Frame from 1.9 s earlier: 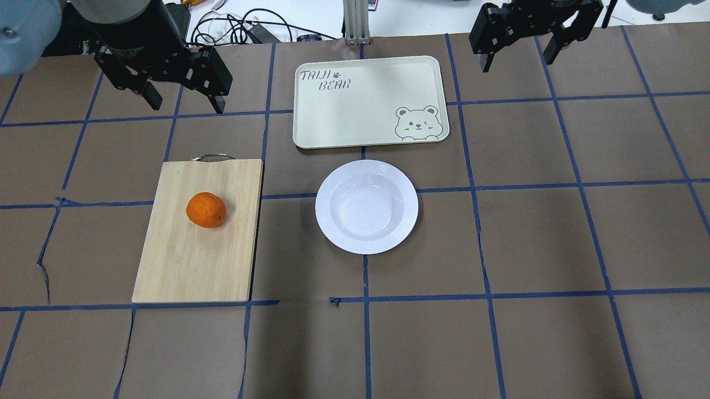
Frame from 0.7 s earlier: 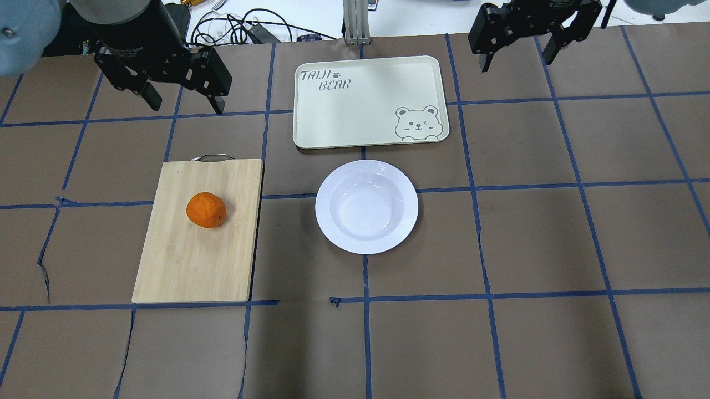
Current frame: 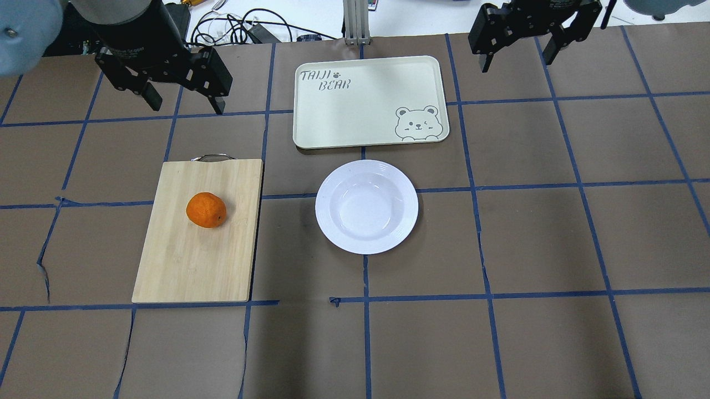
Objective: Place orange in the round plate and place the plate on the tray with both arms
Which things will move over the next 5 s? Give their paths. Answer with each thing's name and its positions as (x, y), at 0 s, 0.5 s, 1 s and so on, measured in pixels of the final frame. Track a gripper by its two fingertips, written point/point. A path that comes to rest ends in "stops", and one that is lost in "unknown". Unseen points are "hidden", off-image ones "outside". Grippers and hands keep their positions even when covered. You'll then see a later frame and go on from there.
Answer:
orange: (206, 209) (206, 209) (206, 209) (206, 209) (206, 209) (206, 209) (208, 203) (211, 191) (285, 196) (355, 204) (379, 208)
robot's left gripper: (161, 106)/(219, 109) (160, 105)/(218, 109) (159, 108)/(217, 111) (170, 148)/(219, 150) (184, 184)/(221, 195) (188, 192)/(218, 207) (189, 206)/(217, 220) (194, 192)/(222, 203) (263, 197)/(295, 196) (343, 211)/(374, 202) (352, 215)/(386, 203)

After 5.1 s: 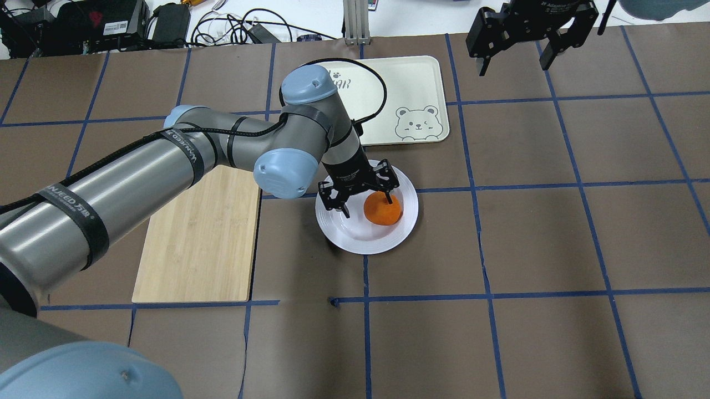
orange: (383, 208) (374, 210) (367, 209) (367, 209) (367, 209) (367, 209) (366, 208) (364, 208) (364, 208) (365, 208) (362, 192)
white round plate: (366, 206) (366, 206) (366, 206) (366, 206) (366, 206) (366, 206) (366, 206) (366, 206) (366, 206) (368, 206) (368, 188)
robot's left gripper: (351, 213)/(387, 201) (331, 186)/(373, 171) (268, 151)/(322, 144) (236, 130)/(294, 130) (197, 104)/(254, 102) (170, 118)/(229, 114) (165, 133)/(225, 130) stops
robot's right gripper: (482, 71)/(540, 66) (475, 67)/(531, 64) (433, 105)/(478, 107) (409, 166)/(446, 168) (397, 184)/(431, 187) (392, 196)/(425, 201) (386, 203)/(419, 211) (382, 208)/(412, 216) (389, 212)/(404, 216) (394, 212)/(399, 213) (395, 189)/(398, 190)

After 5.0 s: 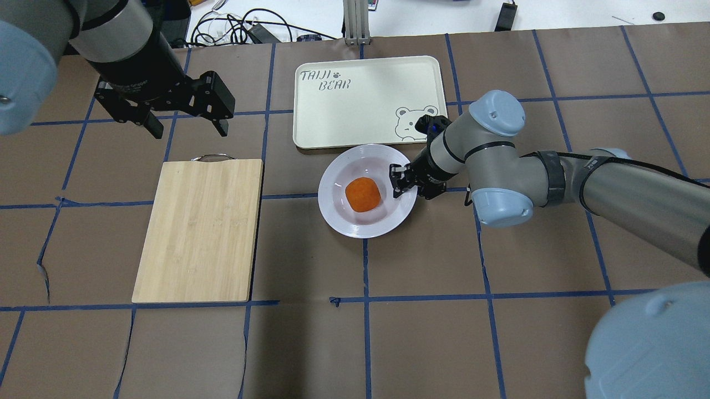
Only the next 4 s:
orange: (363, 195) (358, 157) (362, 95) (359, 91) (355, 94) stops
white round plate: (368, 191) (368, 157) (373, 96) stops
robot's right gripper: (395, 194)/(398, 195) (396, 152)/(399, 154) (399, 102)/(401, 103) (394, 98)/(397, 99) (393, 89)/(411, 99) (424, 74)/(459, 85) (465, 68)/(513, 72) (496, 90)/(557, 84) (498, 93)/(560, 86)

